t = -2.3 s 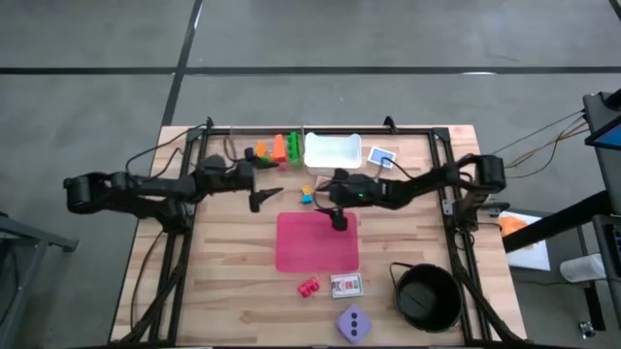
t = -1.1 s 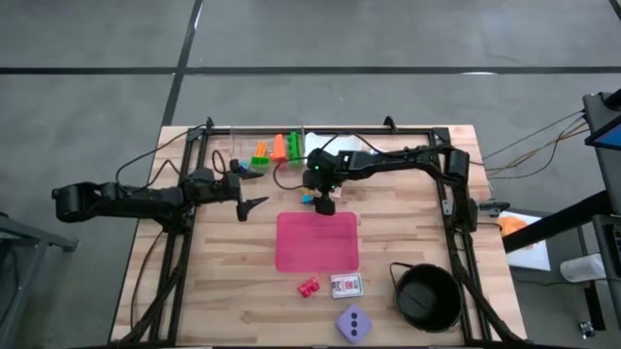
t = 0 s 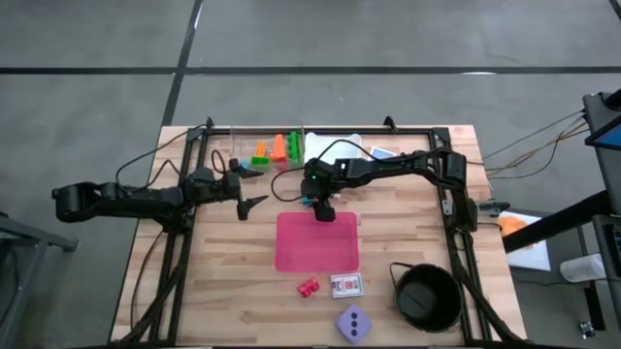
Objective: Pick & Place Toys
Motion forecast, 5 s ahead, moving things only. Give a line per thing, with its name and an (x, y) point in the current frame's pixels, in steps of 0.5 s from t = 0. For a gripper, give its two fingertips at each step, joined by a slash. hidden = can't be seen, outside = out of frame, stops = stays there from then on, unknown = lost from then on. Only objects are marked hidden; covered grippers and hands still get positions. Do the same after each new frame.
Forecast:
robot's right gripper: (309, 206)/(308, 196) (308, 206)/(307, 197) (310, 210)/(308, 202) (309, 203)/(309, 201) (313, 198)/(313, 188) (321, 202)/(320, 189) (324, 208)/(324, 196) (324, 202)/(324, 199) (318, 196)/(318, 196) (308, 198)/(306, 186) (307, 197)/(305, 183)

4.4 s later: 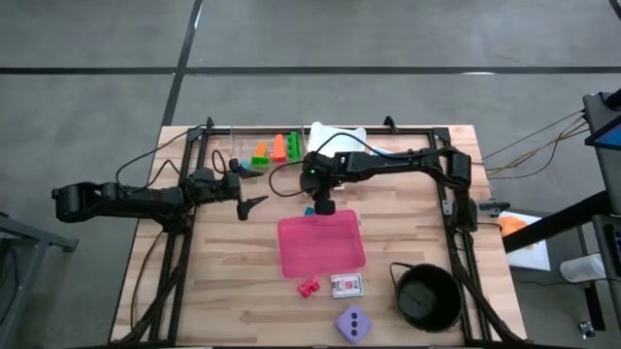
yellow toy block: hidden hidden hidden hidden hidden (291, 190) (278, 169) stops
robot's left gripper: (264, 175)/(269, 197) (264, 175)/(269, 197) (264, 175)/(269, 197) (264, 175)/(269, 197) (264, 175)/(269, 197) (264, 175)/(269, 197) (260, 169)/(265, 192) (254, 163)/(262, 184) (269, 162)/(276, 184) (271, 161)/(277, 181) (272, 167)/(275, 175)
robot's right gripper: (309, 196)/(308, 188) (307, 198)/(305, 184) (310, 198)/(307, 187) (309, 197)/(308, 189) (309, 195)/(308, 189) (289, 196)/(288, 189) (275, 172)/(274, 166) (273, 170)/(272, 163) (273, 174)/(272, 168) stops

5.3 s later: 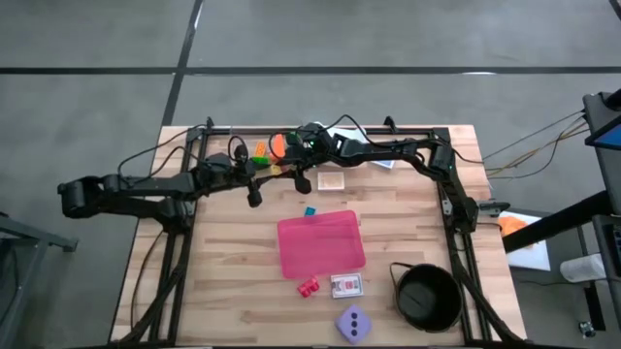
yellow toy block: (276, 170) (274, 171) (269, 162) (264, 154) (260, 152) (262, 154) stops
robot's left gripper: (272, 167)/(275, 175) (270, 168)/(272, 176) (267, 168)/(270, 176) (260, 153)/(263, 160) (261, 146)/(265, 153) (260, 139)/(272, 156) (282, 167)/(283, 189) (282, 178)/(283, 201) stops
robot's right gripper: (274, 176)/(273, 169) (277, 183)/(274, 164) (286, 182)/(282, 163) (309, 180)/(309, 159) (314, 183)/(315, 163) (314, 183)/(315, 163) (315, 185)/(315, 165) (314, 190)/(314, 171) (320, 190)/(320, 189) (315, 202)/(315, 202) (316, 210)/(316, 210)

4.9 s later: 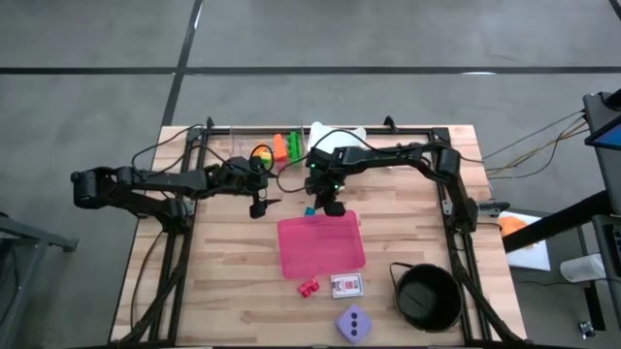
blue toy block: (310, 211) (297, 209) (296, 209) (295, 209) (295, 209) (295, 209) (295, 209) (295, 210) (336, 203) hidden (418, 166)
robot's left gripper: (278, 178)/(280, 200) (277, 177)/(279, 199) (278, 183)/(277, 205) (281, 186)/(280, 209) (292, 191)/(288, 213) (296, 196)/(291, 218) (298, 199)/(293, 218) (298, 205)/(293, 221) (299, 205)/(296, 217) (296, 211)/(296, 212) (297, 210)/(296, 211)
robot's right gripper: (315, 209)/(315, 209) (303, 208)/(303, 208) (284, 193)/(284, 193) (297, 190)/(297, 190) (317, 190)/(317, 188) (321, 200)/(319, 181) (322, 201)/(320, 182) (322, 201)/(320, 182) (322, 201)/(320, 182) (322, 201)/(320, 182) (325, 186)/(329, 169)

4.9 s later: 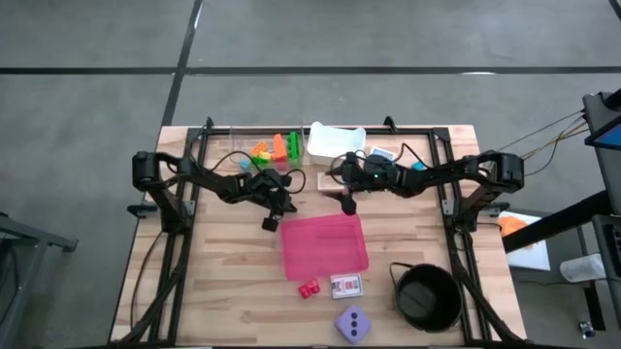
robot's left gripper: (296, 210)/(296, 212) (298, 200)/(298, 201) (278, 190)/(278, 191) (276, 187)/(275, 194) (276, 182)/(275, 198) stops
robot's right gripper: (322, 192)/(325, 174) (335, 181)/(341, 164) (370, 175)/(378, 160) (395, 171)/(407, 159) (408, 172)/(420, 160) (412, 171)/(425, 160) (410, 172)/(422, 163) (410, 174)/(420, 166) (408, 178)/(417, 170) (410, 176)/(414, 172) (408, 168)/(413, 163)

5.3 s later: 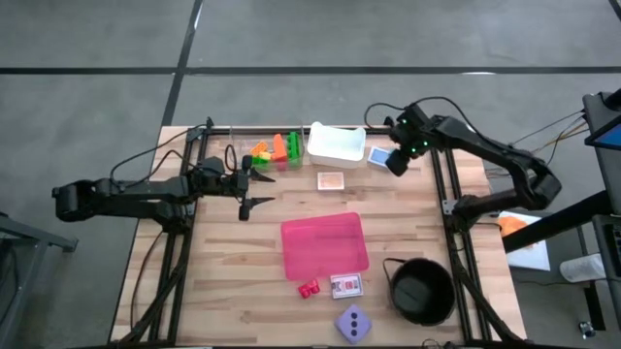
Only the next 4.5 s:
blue toy block: hidden (347, 153) (310, 151) (297, 148) (283, 145) (283, 151) (283, 157) stops
robot's left gripper: (275, 182)/(274, 198) (275, 182)/(274, 198) (275, 180)/(275, 197) (267, 165)/(269, 182) (257, 159)/(262, 175) stops
robot's right gripper: (392, 159)/(396, 155) (343, 159)/(345, 153) (307, 158)/(309, 152) (283, 153)/(285, 147) (282, 152)/(284, 147) (281, 156)/(287, 142) (281, 156)/(286, 141) (289, 164)/(294, 147) (259, 170)/(261, 152) (273, 175)/(275, 156)

